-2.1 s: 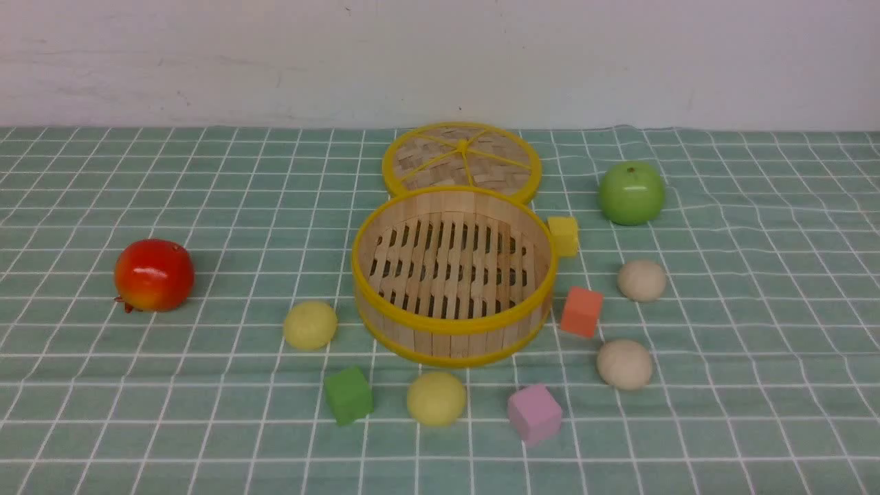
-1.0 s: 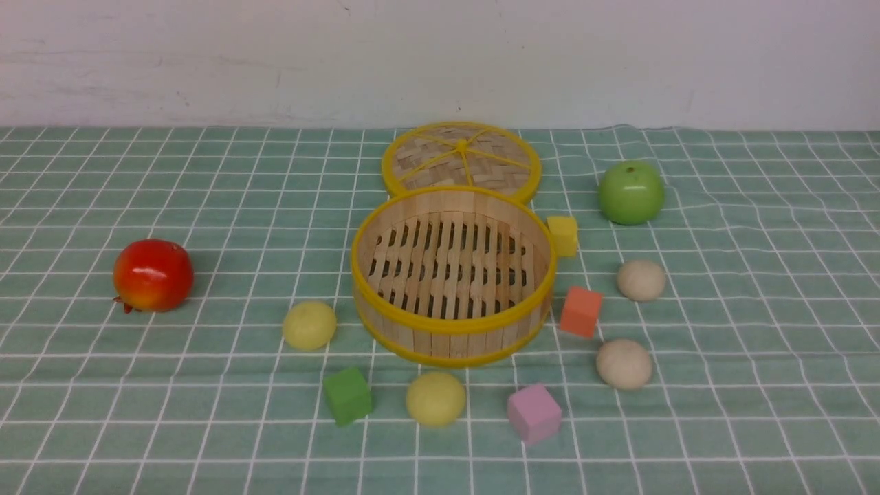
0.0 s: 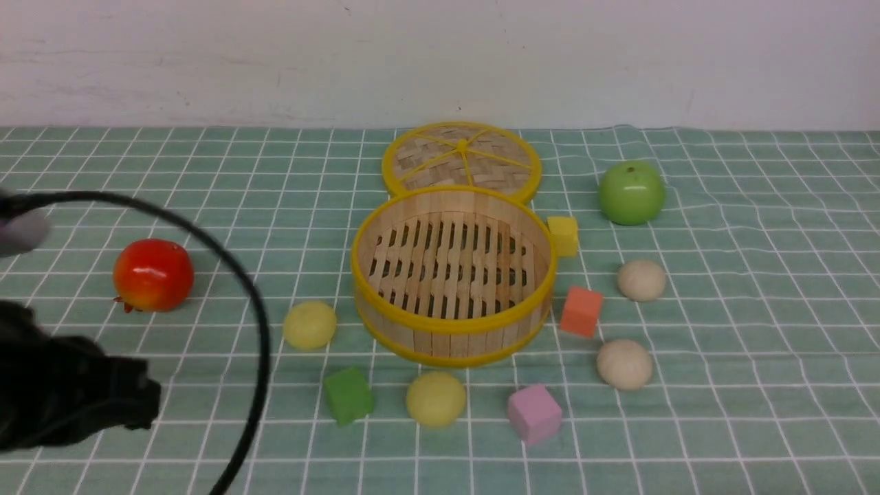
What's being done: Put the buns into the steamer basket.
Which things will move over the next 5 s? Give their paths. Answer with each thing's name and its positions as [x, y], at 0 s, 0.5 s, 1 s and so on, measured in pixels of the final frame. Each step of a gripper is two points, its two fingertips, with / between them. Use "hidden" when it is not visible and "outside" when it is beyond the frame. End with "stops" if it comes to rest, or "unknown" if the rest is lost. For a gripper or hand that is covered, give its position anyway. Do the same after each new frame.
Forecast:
yellow bun: [309, 325] [309, 325] [309, 325] [312, 319] [322, 290] [407, 243] [402, 263] hidden hidden hidden hidden
yellow bun: [436, 399] [436, 399] [436, 399] [436, 399] [436, 399] [436, 399] [436, 399] [436, 399] [435, 399] [433, 397] [436, 373]
robot's left gripper: [135, 389]/[135, 389] [300, 312]/[300, 312] [297, 292]/[310, 291] [295, 308]/[323, 308] [313, 298]/[313, 298] [409, 232]/[411, 232] [377, 213]/[414, 214] [443, 355]/[449, 356] [438, 364]/[471, 375] [437, 385]/[455, 392] [454, 319]/[454, 319]

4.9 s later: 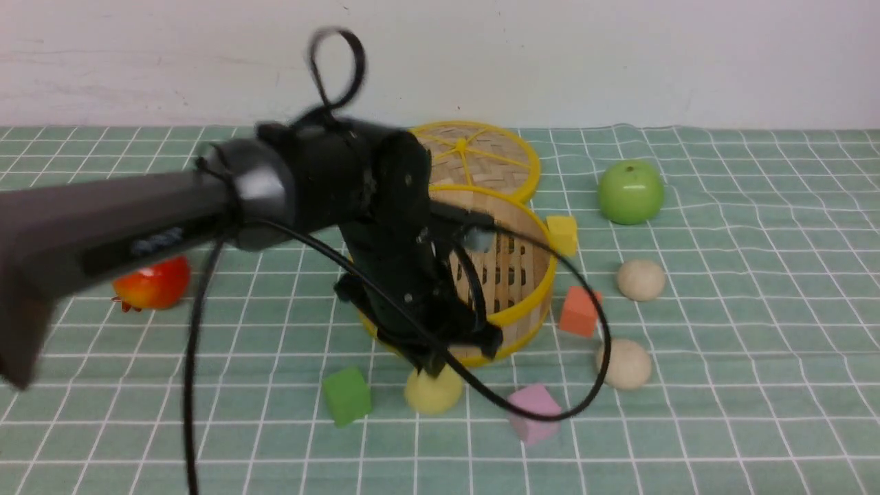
yellow bun: [433, 386] [447, 321] [454, 295] stops
white bun: [624, 364] [624, 364] [624, 364] [624, 364] [624, 364] [624, 364] [624, 364] [624, 364] [624, 364] [614, 351] [570, 288]
robot's left gripper: [445, 365]/[445, 365] [477, 258]/[478, 258] [446, 251]/[483, 258] [410, 207]/[410, 207] [212, 368]/[212, 368] [217, 468]/[217, 468] [217, 485]/[217, 485] stops
robot's right gripper: outside outside outside outside outside outside outside [693, 392]/[700, 390] [612, 336]/[641, 328] [612, 356]/[627, 351] [557, 249]/[560, 248]

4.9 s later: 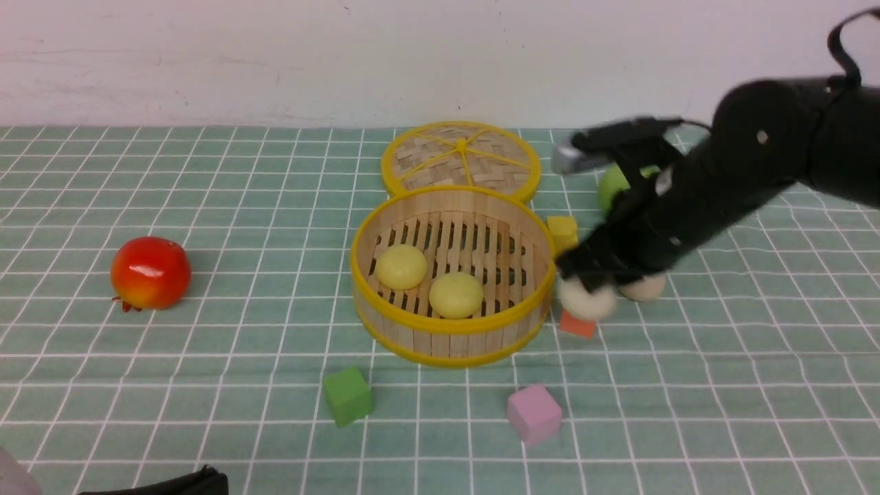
white bun: [586, 296] [506, 258] [503, 268] stops
white bun: [641, 281] [641, 281] [641, 281] [641, 281] [641, 281] [639, 271] [539, 233] [462, 230] [457, 238] stops
robot's right gripper: [586, 281]/[589, 280] [499, 248]/[514, 244] [492, 244]/[530, 233] [646, 244]/[678, 239] [626, 265]/[654, 263] [634, 270]/[645, 268] [533, 183]/[536, 183] [450, 229]/[477, 222] [583, 154]/[622, 141] [833, 220]/[833, 220] outside

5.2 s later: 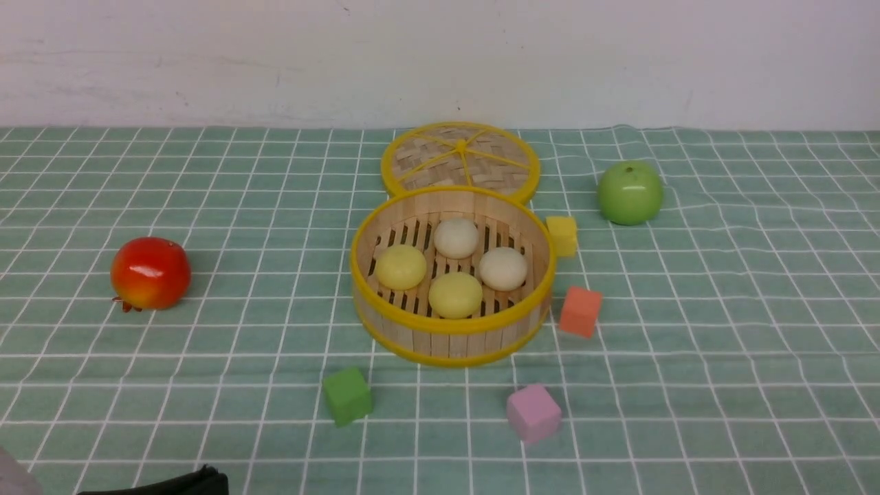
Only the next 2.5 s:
robot's left gripper: [216, 483]/[219, 486] [215, 483]/[219, 486] [215, 483]/[219, 486] [180, 475]/[185, 478] outside outside

